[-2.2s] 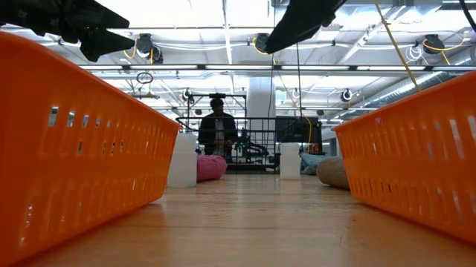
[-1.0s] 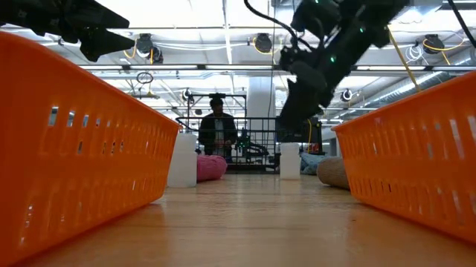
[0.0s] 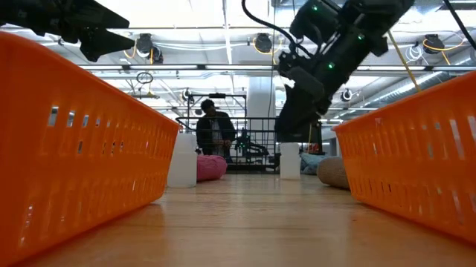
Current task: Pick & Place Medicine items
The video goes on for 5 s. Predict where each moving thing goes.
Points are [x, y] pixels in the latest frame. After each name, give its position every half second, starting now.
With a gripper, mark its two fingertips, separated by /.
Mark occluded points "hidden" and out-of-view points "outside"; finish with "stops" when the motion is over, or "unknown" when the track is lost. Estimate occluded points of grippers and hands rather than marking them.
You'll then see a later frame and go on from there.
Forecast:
white plastic bottle: [290, 161] [290, 161] [290, 161] [290, 160] [290, 159] [291, 158] [289, 138] [297, 108] [336, 62] [403, 30] [458, 13]
robot's right gripper: [275, 127]/[283, 130] [280, 140]/[288, 141] [282, 151]/[290, 150] [283, 151]/[290, 150] [284, 151]/[289, 150] [284, 151]/[288, 150] [283, 123]/[286, 125] [294, 89]/[293, 94] [338, 32]/[328, 47] outside/[382, 13] outside

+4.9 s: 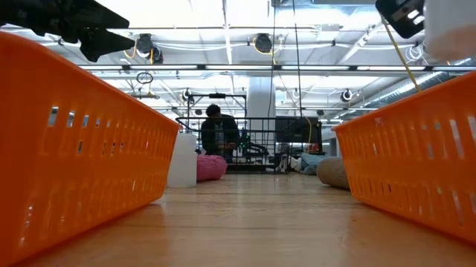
white plastic bottle: [460, 12] [451, 19] [449, 63] hidden hidden hidden hidden hidden hidden hidden hidden
robot's right gripper: outside outside [458, 21]/[418, 41] [465, 69]/[426, 83] outside/[437, 108] [455, 94]/[415, 103] outside/[431, 139] outside/[427, 139] [475, 29]/[413, 58] [350, 22]/[332, 43] [286, 21]/[280, 33]

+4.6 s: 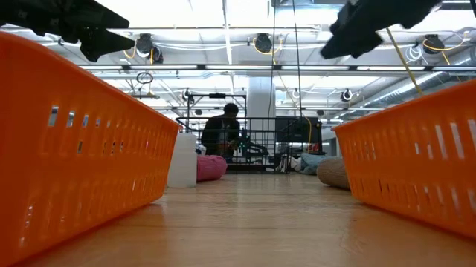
white plastic bottle: [181, 160] [181, 160] [181, 160] [181, 160] [181, 160] [181, 160] [195, 151] [218, 135] [240, 119] [248, 116] [248, 118]
robot's left gripper: [137, 43]/[130, 23] [138, 41]/[130, 18] [141, 84]/[128, 61] [135, 156]/[122, 150] [162, 176]/[145, 179] [195, 177]/[181, 186] [196, 178]/[188, 185] [205, 167]/[200, 172] [252, 132]/[252, 133] [258, 130]/[261, 130] [255, 135]/[258, 134]
robot's right gripper: [330, 30]/[317, 47] [286, 21]/[281, 33] [289, 18]/[283, 29] [290, 17]/[285, 26] [290, 18]/[285, 27] [290, 20]/[285, 28] [290, 20]/[285, 29] [290, 20]/[285, 29] [286, 23]/[281, 31] [271, 42]/[271, 48] [251, 70]/[250, 79]

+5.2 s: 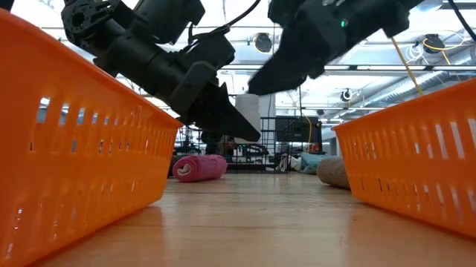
white plastic bottle: [247, 119] [246, 121] [245, 123] [244, 125] [242, 126] [242, 128] [242, 127] [242, 126] [250, 114] [262, 93] [312, 88]
robot's left gripper: [255, 135]/[258, 134] [253, 138]/[255, 139] [252, 139]/[255, 139] [252, 140]/[254, 140] [252, 142]/[253, 142] [251, 142]/[253, 142] [252, 141]/[254, 141] [252, 142]/[253, 142] [251, 143]/[253, 143] [258, 132]/[263, 127] [259, 131]/[264, 125]
robot's right gripper: [246, 87]/[247, 95] [237, 107]/[240, 111] [246, 86]/[245, 90] [248, 100]/[246, 103] [242, 109]/[239, 111] [243, 120]/[240, 121] [232, 110]/[230, 112] [234, 113]/[232, 115] [234, 113]/[233, 115] [260, 74]/[257, 79] outside/[322, 13]

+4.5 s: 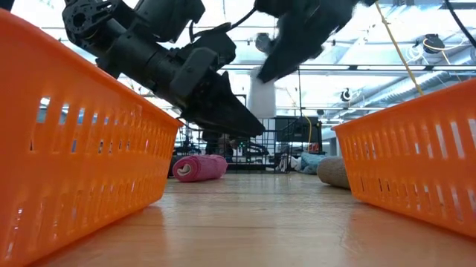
white plastic bottle: [262, 93] [312, 88] [362, 84] [399, 93] [411, 114] [413, 125] hidden hidden hidden hidden hidden
robot's left gripper: [258, 132]/[263, 127] [259, 131]/[264, 125] [259, 130]/[264, 125] [259, 130]/[264, 125] [259, 130]/[264, 125] [259, 130]/[263, 126] [259, 130]/[263, 126] [245, 85]/[247, 76] [234, 69]/[235, 58] [231, 74]/[232, 63] [231, 74]/[232, 63]
robot's right gripper: [260, 74]/[257, 79] outside/[322, 13] [378, 10]/[350, 30] [401, 64]/[369, 77] [398, 83]/[367, 93] [420, 79]/[375, 95] [418, 83]/[376, 97] [368, 3]/[344, 28] outside/[301, 14] [345, 158]/[333, 153] [295, 146]/[297, 137]

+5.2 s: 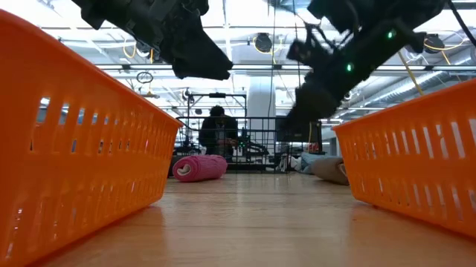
brown bandage roll: [335, 171] [334, 171] [332, 171] [322, 162] [235, 171] [229, 171] [223, 172] [219, 173] [215, 174] [200, 135] [185, 96]
robot's left gripper: [229, 77]/[231, 66] [230, 76]/[231, 66] [233, 95]/[235, 87] [242, 115]/[246, 110] [242, 116]/[246, 110] [215, 127]/[201, 125] [226, 110]/[200, 113] [227, 155]/[199, 164] [210, 141]/[177, 146] [217, 167]/[189, 178] [210, 140]/[203, 142]
robot's right gripper: [279, 124]/[284, 120] [302, 117]/[304, 126] [331, 154]/[337, 160] [334, 172]/[344, 172] [348, 177]/[356, 179] [302, 140]/[310, 147] [314, 153]/[321, 160] stops

